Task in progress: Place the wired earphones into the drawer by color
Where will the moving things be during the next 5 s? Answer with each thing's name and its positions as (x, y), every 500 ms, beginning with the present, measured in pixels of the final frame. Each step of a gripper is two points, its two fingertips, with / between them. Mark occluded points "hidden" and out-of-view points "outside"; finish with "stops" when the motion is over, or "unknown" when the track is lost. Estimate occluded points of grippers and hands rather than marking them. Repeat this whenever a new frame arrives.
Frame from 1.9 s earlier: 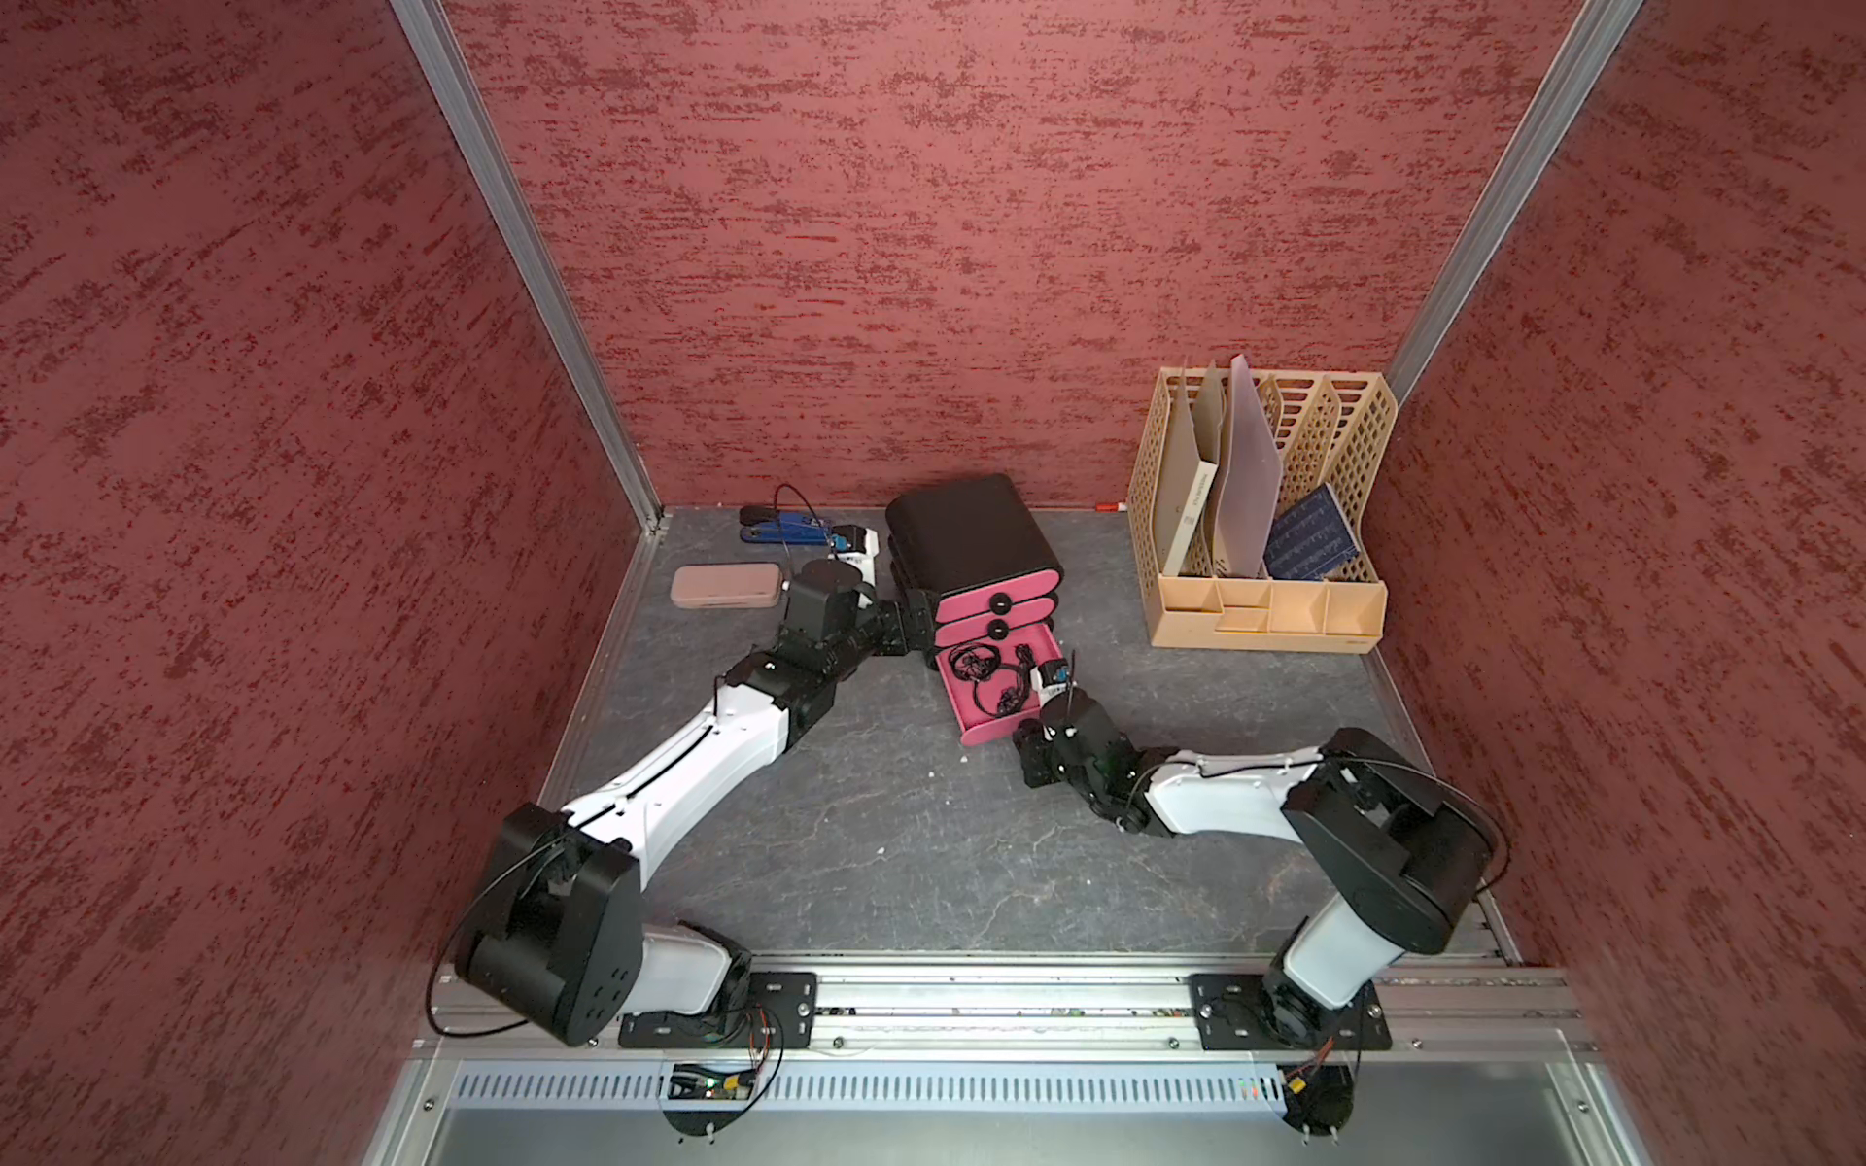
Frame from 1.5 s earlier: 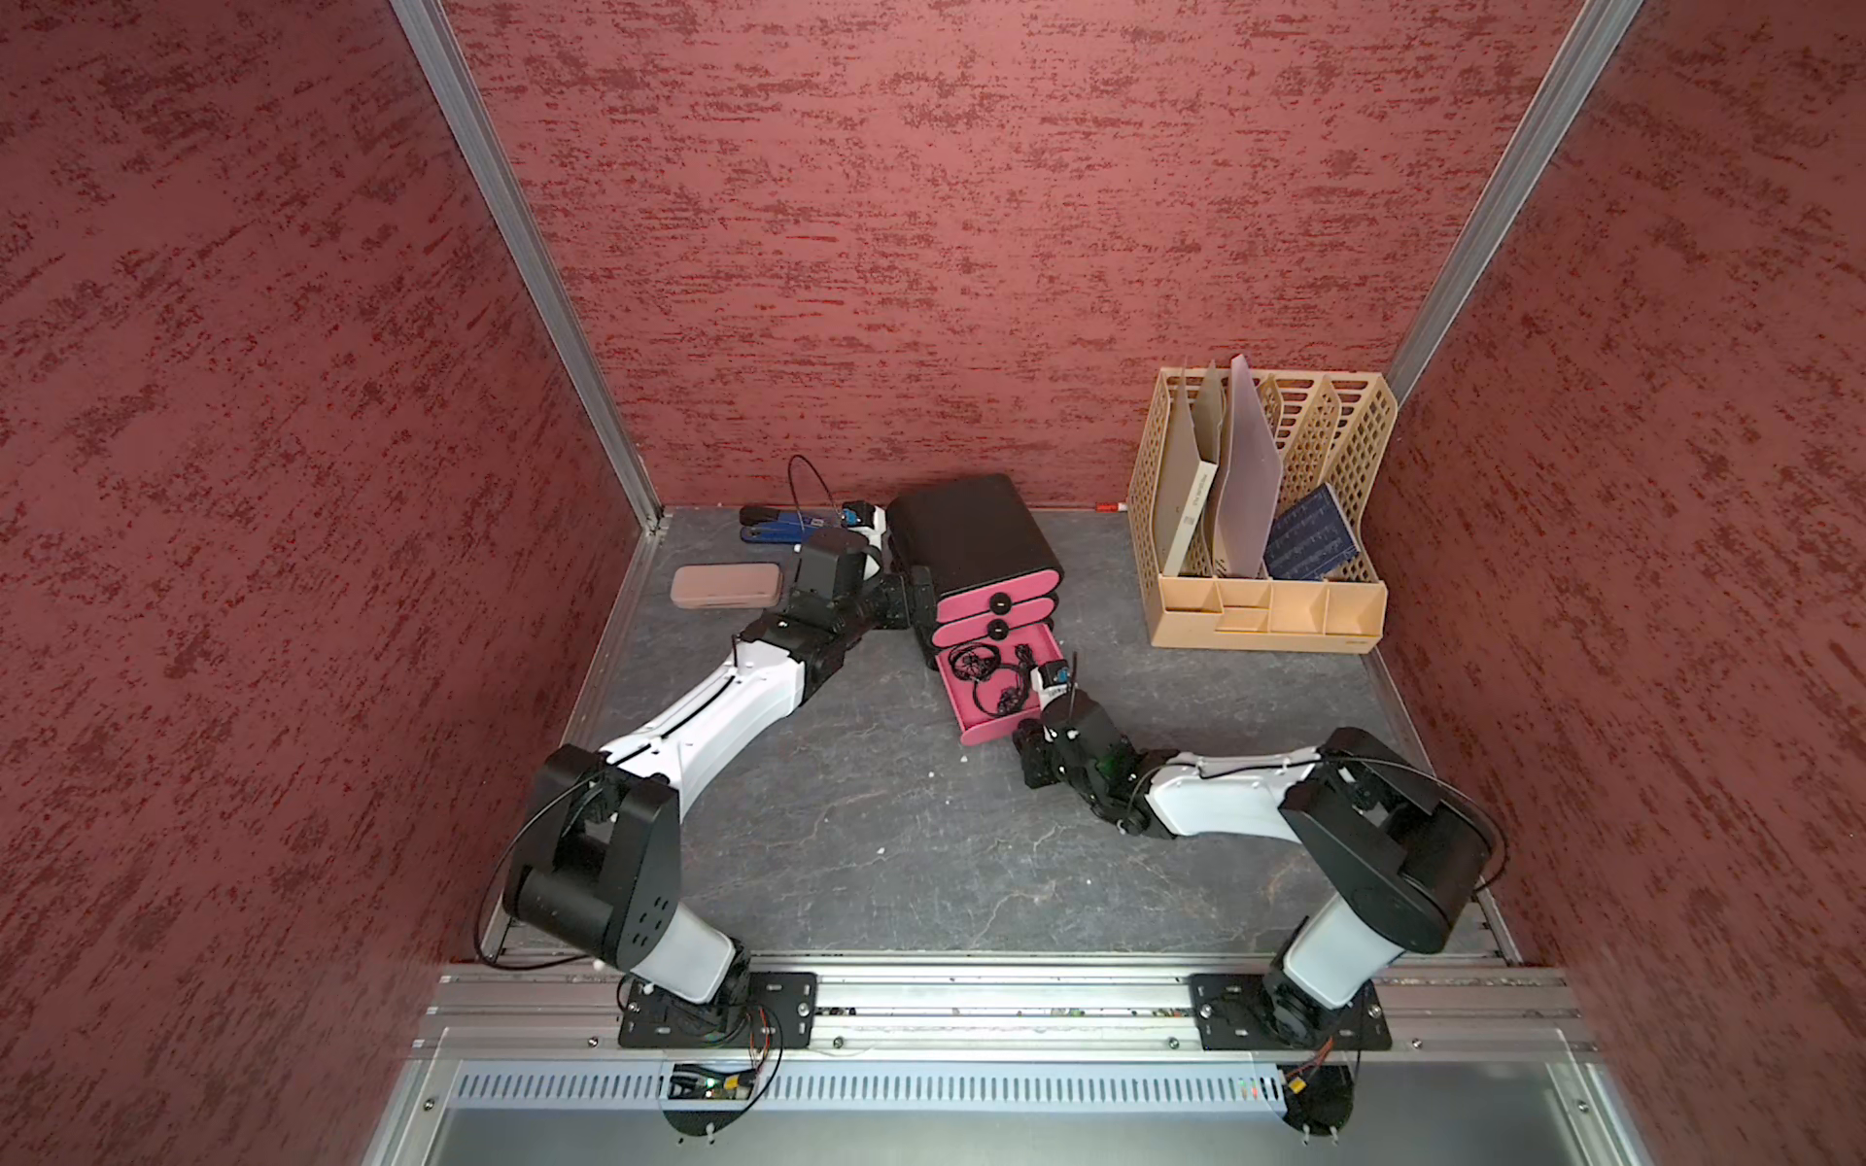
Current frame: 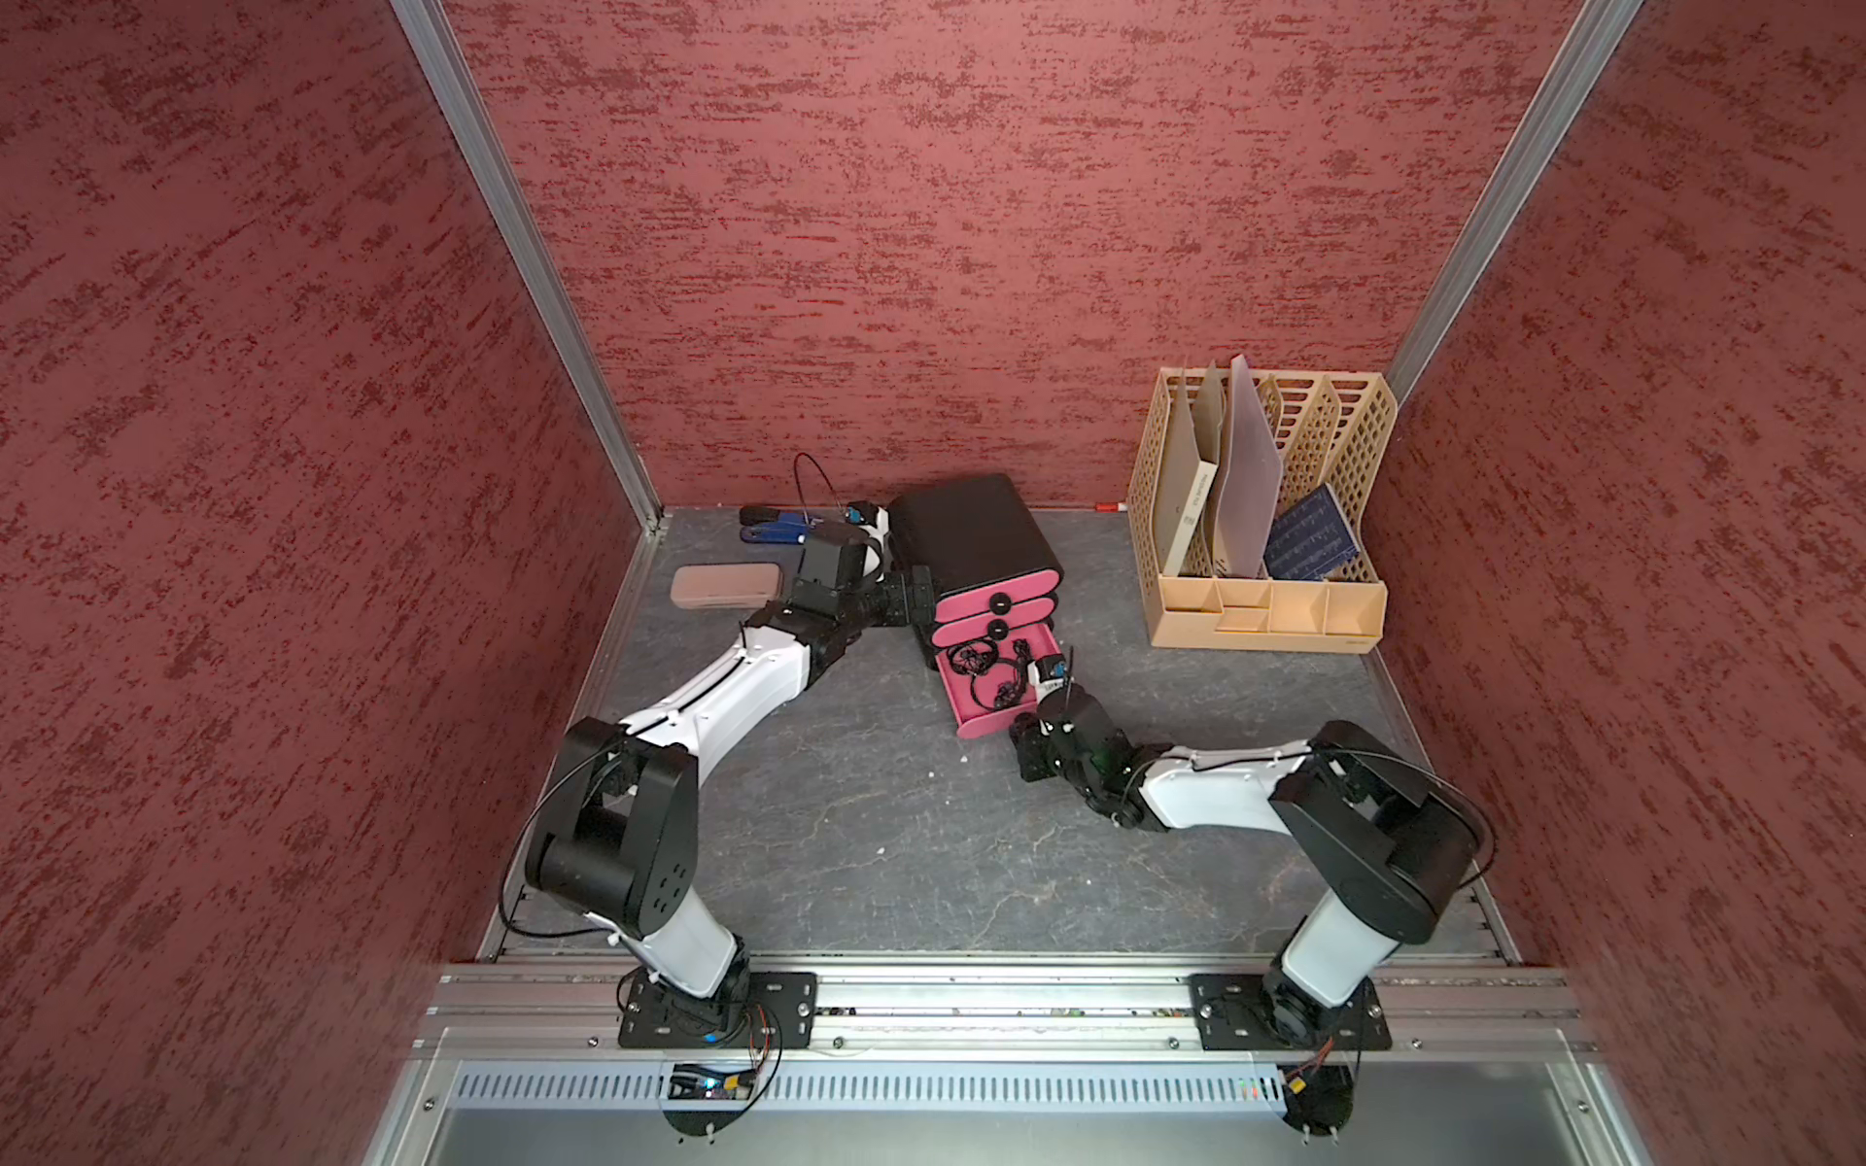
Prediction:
pink drawer: (994, 676) (991, 666) (987, 653) (984, 638) (980, 624) stops
black wired earphones: (991, 670) (988, 660) (984, 648) (981, 634) hidden hidden hidden hidden hidden hidden hidden
robot's right gripper: (1015, 728)/(1035, 724) (1013, 714)/(1033, 709) (1001, 699)/(1020, 694) (994, 683)/(1014, 679) (988, 660)/(1010, 658) (980, 634)/(1003, 636) (994, 657)/(1019, 660) stops

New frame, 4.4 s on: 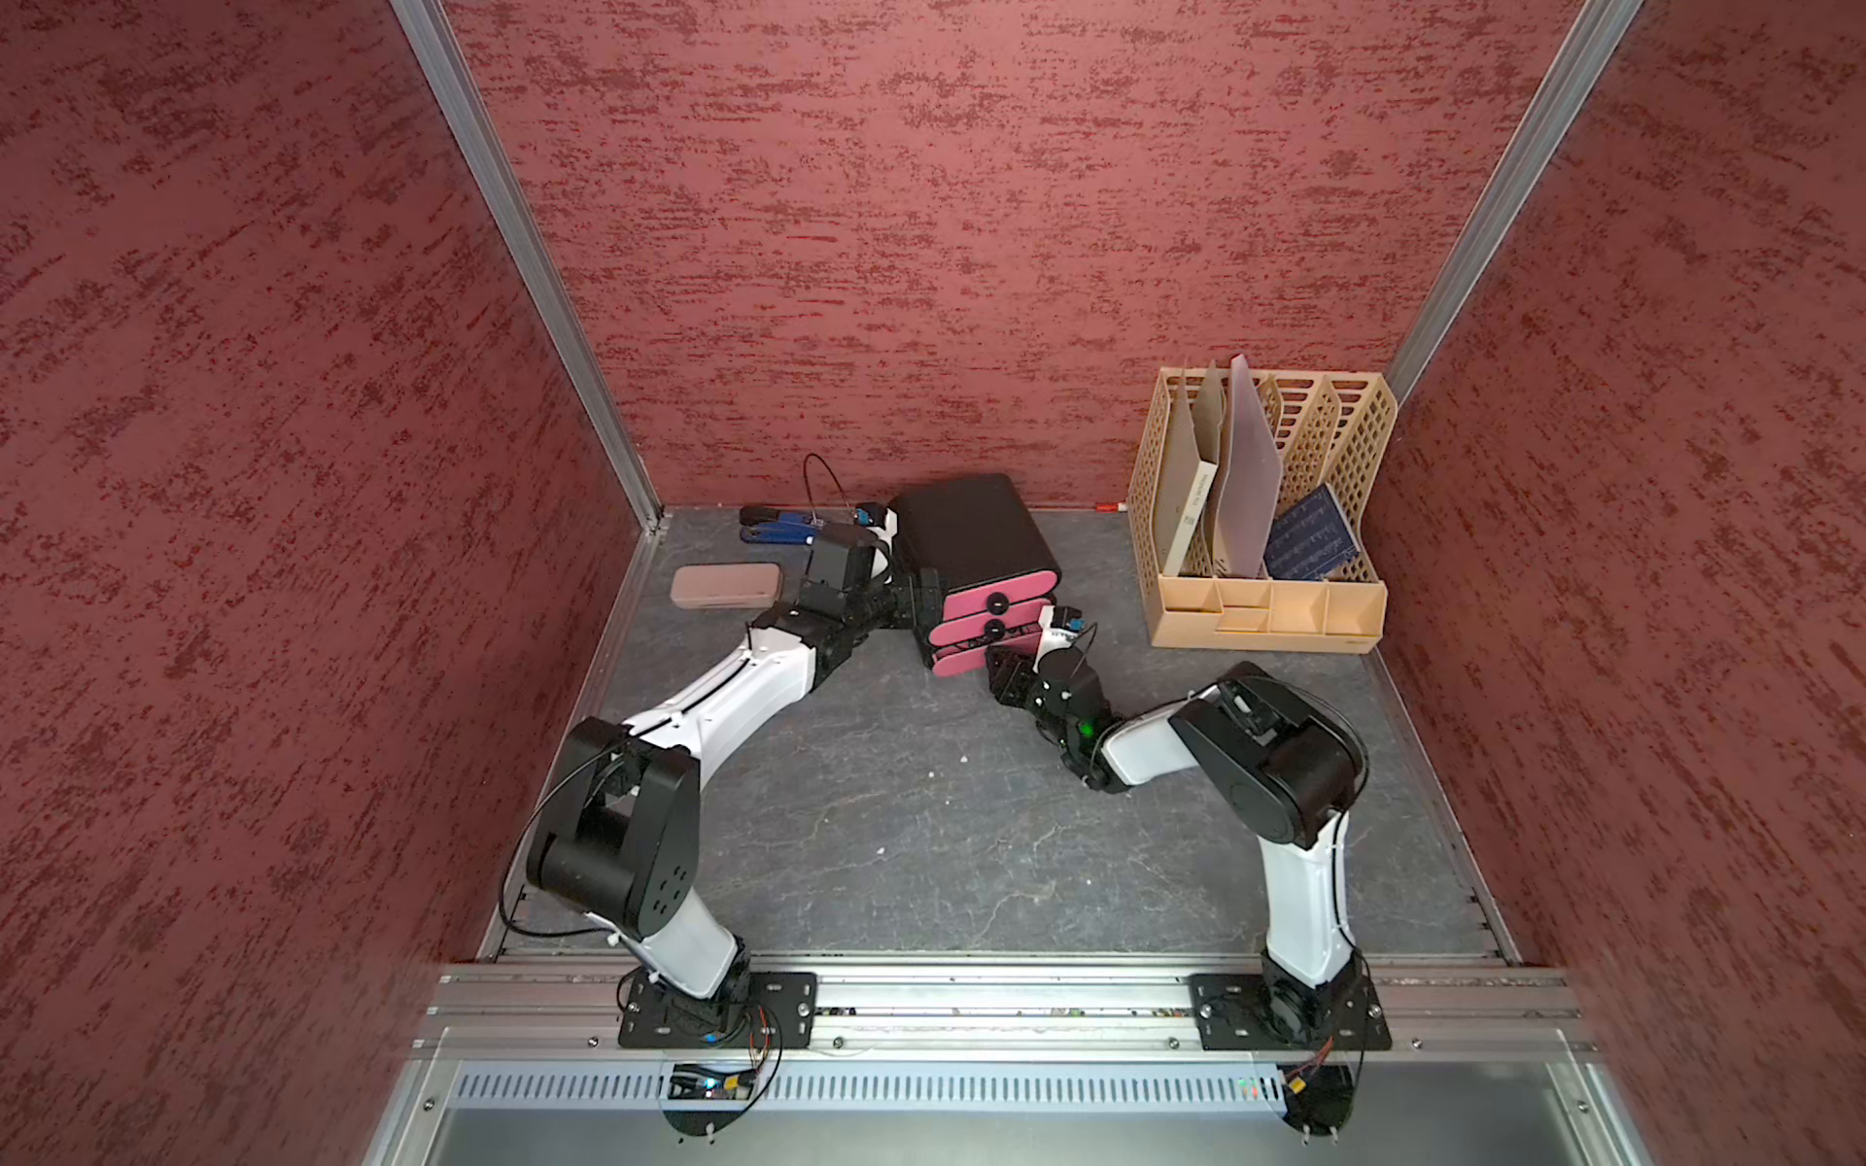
robot's left gripper: (884, 585)/(947, 585) (884, 585)/(947, 585) (884, 585)/(947, 586) (873, 586)/(937, 585) (857, 575)/(922, 573) (857, 594)/(922, 592) (857, 594)/(922, 592) (854, 597)/(918, 596) (826, 629)/(893, 638) (743, 640)/(818, 643) (714, 665)/(782, 660)
robot's right gripper: (994, 647)/(1017, 653) (995, 648)/(1018, 655) (993, 640)/(1016, 648) (1011, 655)/(1036, 662) (1023, 657)/(1050, 661) (1011, 656)/(1037, 662) (1004, 647)/(1028, 655) (1015, 654)/(1041, 662) (1075, 648)/(1120, 656) (1117, 655)/(1184, 661) (1152, 664)/(1227, 661)

